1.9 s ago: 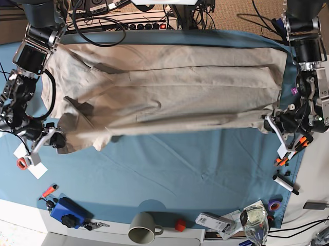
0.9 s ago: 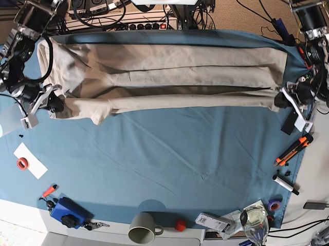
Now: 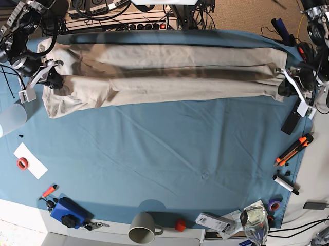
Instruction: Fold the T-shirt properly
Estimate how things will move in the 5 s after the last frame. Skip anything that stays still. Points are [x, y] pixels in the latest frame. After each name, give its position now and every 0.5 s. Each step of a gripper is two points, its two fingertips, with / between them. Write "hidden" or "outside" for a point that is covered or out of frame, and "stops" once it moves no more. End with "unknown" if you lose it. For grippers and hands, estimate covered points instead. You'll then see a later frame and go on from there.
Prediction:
beige T-shirt: [155, 74] [153, 73] [153, 73] [153, 73] [153, 73] [153, 72] [141, 73] [129, 74] [123, 74] stops
robot's left gripper: [280, 95]/[279, 95] [276, 80]/[275, 80] [282, 82]/[270, 80] [278, 75]/[267, 76] [264, 71]/[262, 71] [274, 76]/[272, 76] [255, 81]/[254, 80] [193, 80]/[191, 79] [150, 80]/[148, 78] [142, 83]/[129, 72] [148, 73]/[147, 73]
robot's right gripper: [62, 81]/[62, 81] [63, 73]/[62, 73] [67, 60]/[62, 61] [67, 59]/[62, 60] [67, 59]/[62, 61] [67, 60]/[62, 61] [64, 68]/[59, 69] stops

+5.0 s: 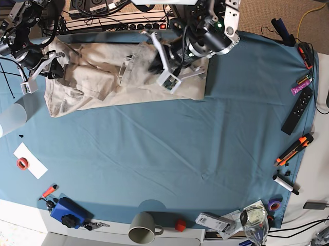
beige T-shirt: [123, 74] [123, 74] [122, 74] [122, 74] [122, 74] [122, 74] [125, 74] [117, 80] [103, 92] [103, 92] [113, 89]
robot's left gripper: [148, 73]/[147, 73] [170, 73]/[169, 73] [154, 63]/[154, 63] [170, 71]/[169, 70] [176, 56]/[176, 56] [176, 57]/[175, 56] [175, 59]/[174, 59] [175, 59]/[174, 59] [184, 62]/[184, 62] [198, 63]/[198, 63] [214, 60]/[214, 60]
robot's right gripper: [63, 70]/[59, 71] [63, 70]/[59, 71] [65, 73]/[60, 74] [52, 82]/[47, 83] [50, 76]/[38, 78] [61, 72]/[53, 70] [80, 75]/[73, 74] [89, 73]/[88, 73] [59, 111]/[57, 111] [70, 110]/[68, 110] [89, 103]/[88, 104]

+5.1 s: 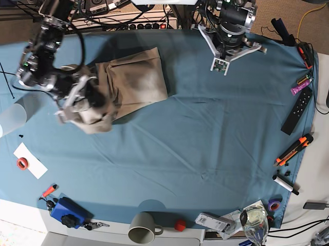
beige T-shirt: [117, 88] [125, 87] [128, 90] [128, 91] [128, 91] [129, 90] stops
robot's left gripper: [221, 60]/[220, 60] [226, 59]/[225, 59] [235, 55]/[235, 55] [238, 55]/[237, 55] [243, 54]/[242, 54] [242, 57]/[242, 57] [242, 60]/[241, 59] [242, 60]/[241, 59] [240, 68]/[239, 67] [276, 63]/[275, 63] [276, 28]/[275, 28]
robot's right gripper: [102, 98]/[100, 99] [128, 89]/[121, 95] [138, 91]/[131, 99] [145, 93]/[138, 103] [99, 120]/[89, 125] [115, 96]/[107, 100] [148, 64]/[142, 70] [150, 65]/[144, 72] [131, 76]/[124, 80] [119, 90]/[111, 95] [97, 33]/[88, 38]

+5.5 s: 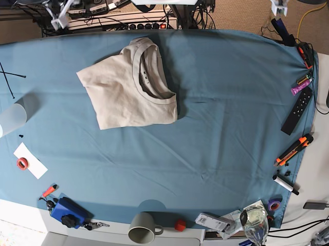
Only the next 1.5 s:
robot's left gripper: outside outside outside [238, 5]/[237, 5]
robot's right gripper: outside outside outside [106, 7]/[105, 7]

